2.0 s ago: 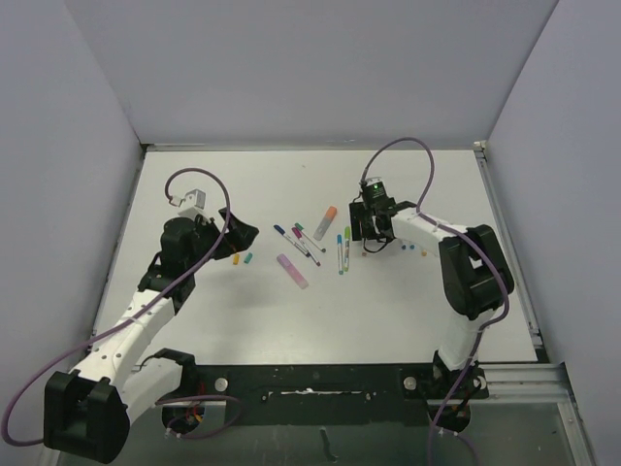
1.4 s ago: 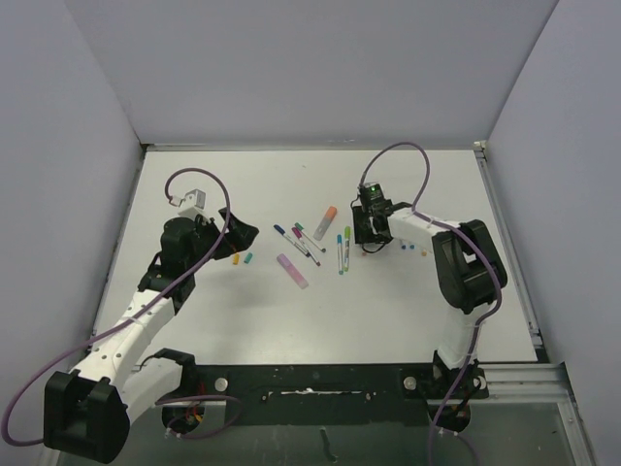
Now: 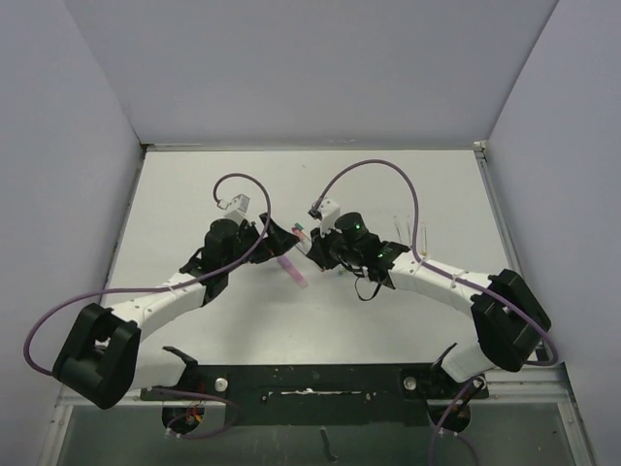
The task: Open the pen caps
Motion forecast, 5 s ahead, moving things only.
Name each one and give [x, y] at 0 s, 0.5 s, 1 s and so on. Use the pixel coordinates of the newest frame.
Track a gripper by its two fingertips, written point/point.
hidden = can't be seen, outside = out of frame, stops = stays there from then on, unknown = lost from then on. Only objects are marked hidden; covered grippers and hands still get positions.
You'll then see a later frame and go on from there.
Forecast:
white pen with salmon end: [311, 251] [302, 256] [296, 258] [296, 258] [305, 264] [313, 270] [337, 261] [363, 250] [379, 243] [382, 238] [387, 233]
salmon pen cap: [300, 235] [291, 240] [285, 243] hidden hidden [262, 221] [251, 228] [238, 239] [231, 246] stops
robot's left gripper: [278, 244]/[298, 238] [285, 240]/[299, 235] [290, 236]/[294, 235] [293, 234]/[294, 234] [298, 238]/[299, 238] [289, 229]/[290, 228] [251, 214]/[252, 213] [239, 236]/[241, 235] [231, 243]/[233, 242] [226, 246]/[231, 244] [216, 236]/[232, 231]
robot's right gripper: [310, 254]/[311, 253] [296, 261]/[298, 260] [293, 261]/[294, 260] [288, 264]/[300, 254] [294, 259]/[295, 258] [292, 255]/[294, 254] [320, 267]/[322, 265] [351, 244]/[354, 243] [372, 235]/[375, 234] [373, 242]/[376, 241] [380, 235]/[383, 234]

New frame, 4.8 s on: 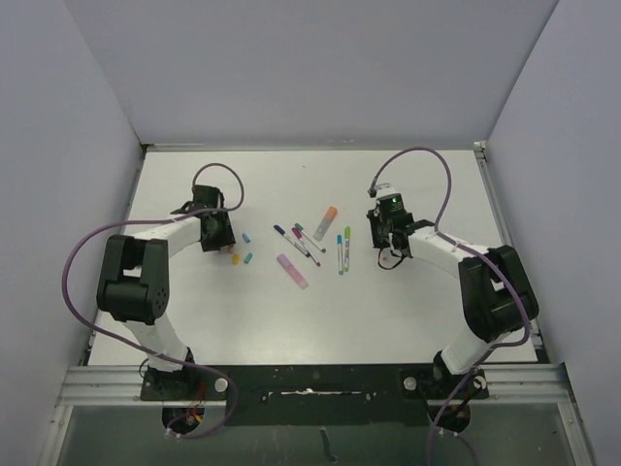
robot's left gripper: [221, 247]/[231, 244] [209, 227]/[229, 220] [209, 228]/[229, 220] [208, 231]/[236, 221] [217, 232]/[243, 222] [219, 231]/[244, 221] [221, 234]/[245, 224] [222, 235]/[246, 224] [222, 235]/[247, 225] [222, 234]/[247, 223] [227, 234]/[252, 225]
robot's right gripper: [376, 239]/[378, 238] [382, 230]/[385, 230] [382, 227]/[388, 226] [374, 221]/[391, 219] [332, 208]/[355, 204] [328, 226]/[351, 224] [341, 242]/[360, 240] [343, 240]/[360, 239] [344, 241]/[359, 239] [344, 247]/[356, 246] [348, 247]/[349, 247]

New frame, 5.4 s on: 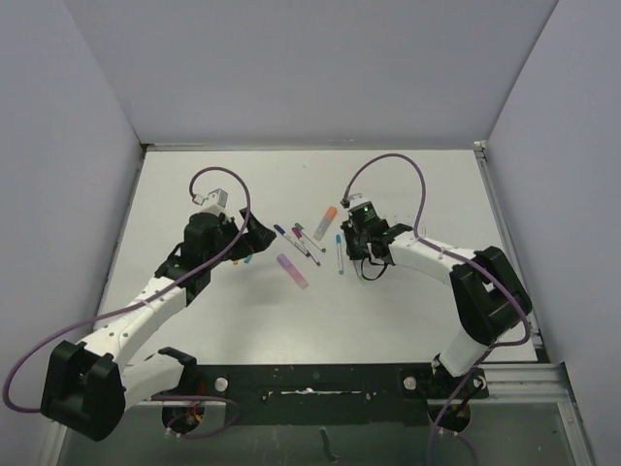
white pen with lime green end: [353, 256] [315, 255] [307, 258] [306, 257] [305, 257] [305, 256] [305, 254] [325, 250] [350, 246] [375, 242] [377, 238]
robot's left gripper: [249, 241]/[275, 234] [274, 238]/[294, 231] [288, 237]/[300, 233] [297, 239]/[303, 238] [300, 238]/[301, 238] [300, 237]/[301, 236] [295, 232]/[296, 232] [254, 205]/[256, 204] [250, 231]/[252, 231] [259, 243]/[261, 243] [257, 248]/[260, 247]
robot's right gripper: [348, 252]/[350, 252] [310, 253]/[311, 252] [300, 256]/[301, 256] [299, 255]/[300, 254] [294, 259]/[305, 250] [296, 255]/[299, 253] [297, 252]/[298, 251] [321, 268]/[323, 267] [354, 242]/[356, 241] [369, 234]/[371, 234] [366, 237]/[368, 236]

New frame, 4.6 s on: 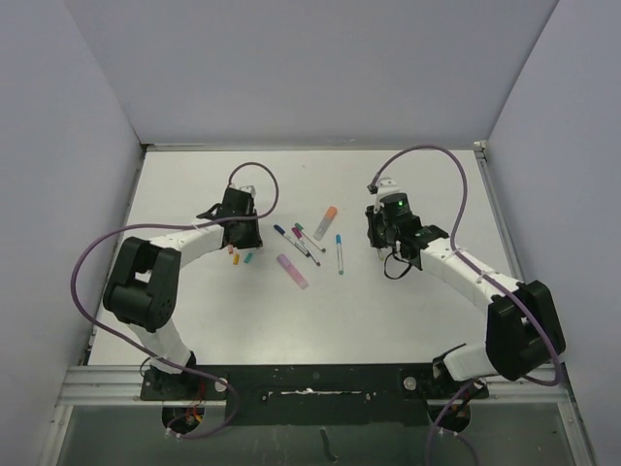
white pen with light blue end: [340, 254] [340, 254] [340, 254] [340, 254] [340, 254] [340, 254] [340, 254] [340, 254] [344, 256] [341, 255] [321, 254]
light blue pen cap: [339, 239] [339, 239] [339, 239] [339, 239] [339, 239] [339, 239] hidden hidden hidden [331, 237] [314, 234]
robot's left gripper: [259, 244]/[261, 244] [256, 248]/[261, 247] [251, 246]/[264, 245] [233, 224]/[259, 220] [227, 226]/[257, 220] [232, 230]/[260, 224] [232, 231]/[260, 225] [233, 233]/[260, 226] [236, 233]/[264, 227] [271, 242]/[296, 238] [290, 238]/[310, 233]
robot's right gripper: [369, 234]/[371, 234] [366, 237]/[368, 236] [373, 229]/[375, 228] [373, 227]/[376, 227] [368, 226]/[381, 224] [336, 230]/[354, 225] [333, 254]/[350, 249] [332, 262]/[345, 258] [340, 257]/[341, 257] [341, 252]/[342, 252] [313, 260]/[315, 259]

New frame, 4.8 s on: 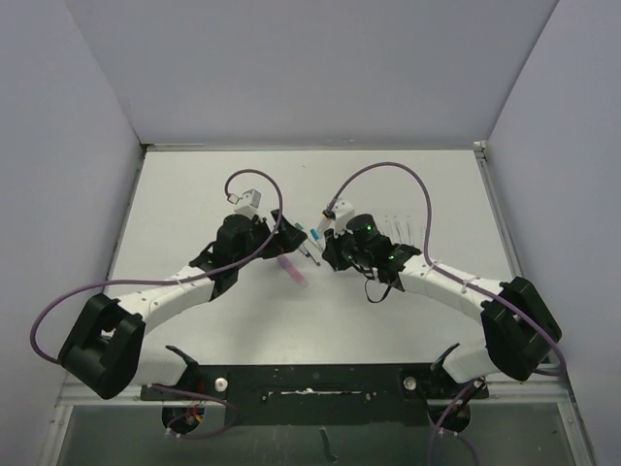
white pen with light blue end: [325, 250] [316, 257] [313, 258] [312, 258] [312, 259] [323, 274] [352, 255] [364, 242] [364, 236] stops
light blue pen cap: [314, 234] hidden hidden hidden hidden hidden hidden hidden [260, 263] stops
robot's left gripper: [283, 239]/[306, 235] [297, 236]/[311, 232] [304, 235]/[305, 234] [308, 238]/[310, 238] [311, 238]/[312, 238] [267, 211]/[269, 211] [259, 238]/[261, 237] [260, 256]/[261, 256] [258, 261]/[263, 260] [253, 258]/[264, 257] [241, 244]/[262, 241]
robot's right gripper: [324, 255]/[325, 255] [305, 262]/[306, 261] [305, 260]/[306, 259] [301, 263]/[312, 254] [305, 259]/[306, 258] [313, 269]/[315, 268] [343, 250]/[345, 249] [357, 236]/[359, 235] [360, 239]/[362, 238] [363, 230]/[365, 230] [361, 229]/[372, 226]

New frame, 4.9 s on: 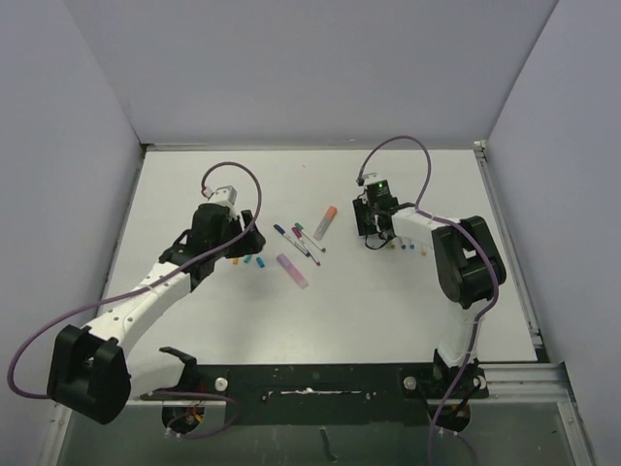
grey highlighter with orange cap: [325, 223] [325, 223] [325, 223] [325, 222] [324, 220] [326, 218] [334, 220] [338, 232] [319, 239] [308, 244] [306, 247]
robot's left gripper: [244, 242]/[263, 240] [233, 241]/[262, 236] [232, 241]/[260, 237] [232, 244]/[260, 240] [232, 245]/[260, 241] [234, 245]/[262, 240] [236, 245]/[264, 239] [248, 248]/[274, 241] [274, 242]/[296, 236] [289, 237]/[308, 232] [294, 235]/[303, 232]
robot's right gripper: [361, 229]/[371, 226] [346, 221]/[363, 218] [323, 213]/[342, 214] [317, 228]/[335, 229] [308, 223]/[326, 224] [317, 226]/[333, 224] [332, 226]/[337, 225] [337, 237]/[343, 235] [318, 245]/[324, 242] [303, 254]/[308, 250] [301, 256]/[306, 252]

